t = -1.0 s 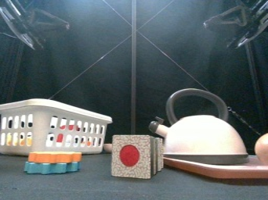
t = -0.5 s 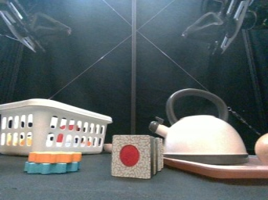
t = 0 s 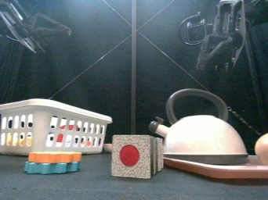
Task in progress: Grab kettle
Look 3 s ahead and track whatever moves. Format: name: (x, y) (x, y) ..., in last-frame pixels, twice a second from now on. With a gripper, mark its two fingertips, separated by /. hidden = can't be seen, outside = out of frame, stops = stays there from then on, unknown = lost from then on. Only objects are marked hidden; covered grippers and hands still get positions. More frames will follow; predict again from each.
white kettle with gray handle: (203, 133) (203, 133) (203, 133) (203, 133) (202, 127) (200, 121) (199, 116)
left gripper: (70, 32)/(44, 52) (70, 34)/(44, 53) (70, 35)/(44, 54) (69, 36)/(43, 55) stops
right gripper: (198, 69)/(217, 70) (197, 71)/(214, 69) (196, 80)/(207, 78) (198, 90)/(199, 94) (197, 90)/(197, 95) (196, 87)/(195, 92) (195, 85)/(194, 89)

